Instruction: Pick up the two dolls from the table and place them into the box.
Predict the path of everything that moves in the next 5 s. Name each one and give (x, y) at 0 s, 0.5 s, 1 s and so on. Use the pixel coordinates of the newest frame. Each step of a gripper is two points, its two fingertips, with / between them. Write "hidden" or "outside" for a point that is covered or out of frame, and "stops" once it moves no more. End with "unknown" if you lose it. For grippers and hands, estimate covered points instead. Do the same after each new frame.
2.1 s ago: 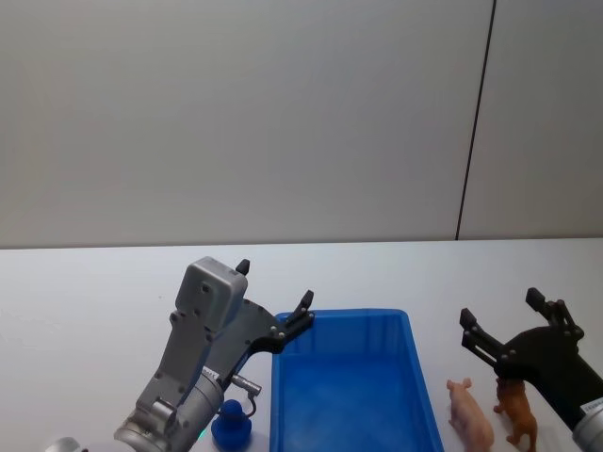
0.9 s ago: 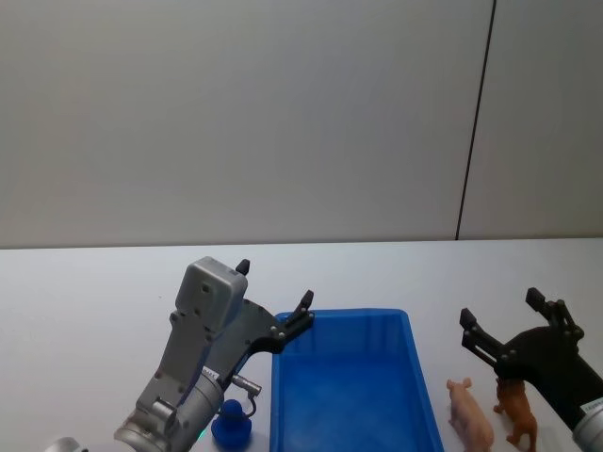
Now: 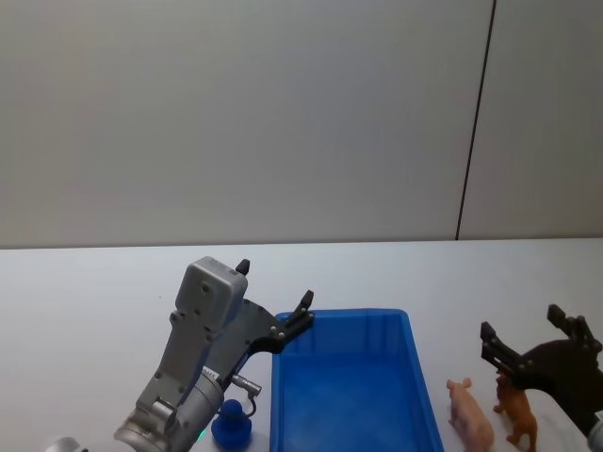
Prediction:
brown toy lion: (515, 406) (515, 406) (515, 406) (515, 406) (517, 403) (515, 377) (480, 337) (401, 372) (322, 408) stops
robot's right gripper: (484, 330)/(548, 312) (496, 355)/(559, 338) (498, 381)/(558, 364) (493, 405)/(547, 389) (507, 416)/(536, 407) (510, 394)/(529, 388) (476, 354)/(494, 346) (403, 349)/(419, 339) (352, 368)/(386, 343) (369, 375)/(420, 341) (420, 374)/(476, 345)

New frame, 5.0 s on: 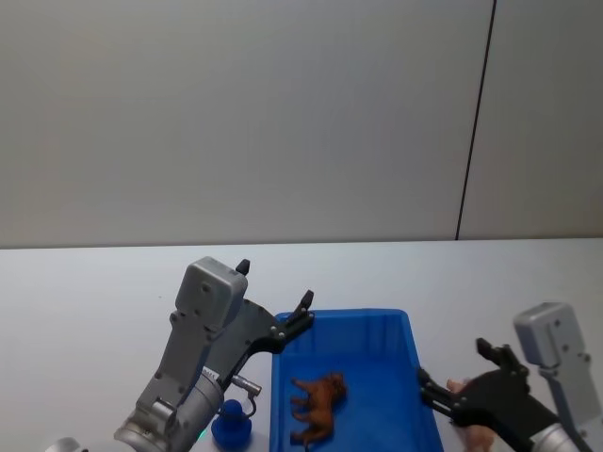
pink toy pig: (470, 417) (470, 417) (470, 417) (470, 417) (472, 412) (453, 374) (417, 367) (360, 421) (341, 450) stops
robot's right gripper: (420, 374)/(476, 345) (457, 399)/(515, 375) (458, 424)/(515, 402) (453, 435)/(499, 417) (465, 430)/(486, 422) (454, 399)/(475, 391) (409, 355)/(430, 344) (367, 348)/(405, 327) (379, 344)/(435, 319) (440, 340)/(501, 322) (472, 346)/(536, 330)

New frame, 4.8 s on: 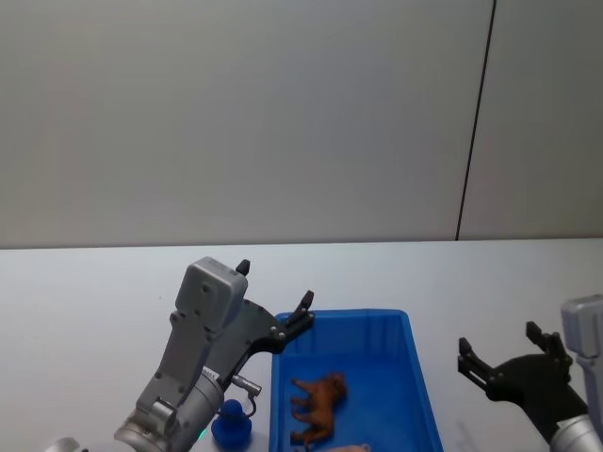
blue pawn-shaped toy: (232, 426) (232, 426) (232, 426) (232, 426) (232, 426) (232, 426) (232, 423) (232, 407) (243, 377) (273, 335) (323, 386)
robot's left gripper: (245, 265)/(305, 295) (230, 277)/(290, 305) (207, 314)/(265, 340) (194, 347)/(250, 372) (194, 366)/(249, 392) (198, 380)/(251, 405) (210, 394)/(242, 409) (221, 398)/(235, 404) (236, 358)/(246, 363) (273, 317)/(279, 320) (309, 293)/(333, 309)
robot's right gripper: (464, 345)/(527, 328) (480, 347)/(544, 332) (484, 348)/(549, 334) stops

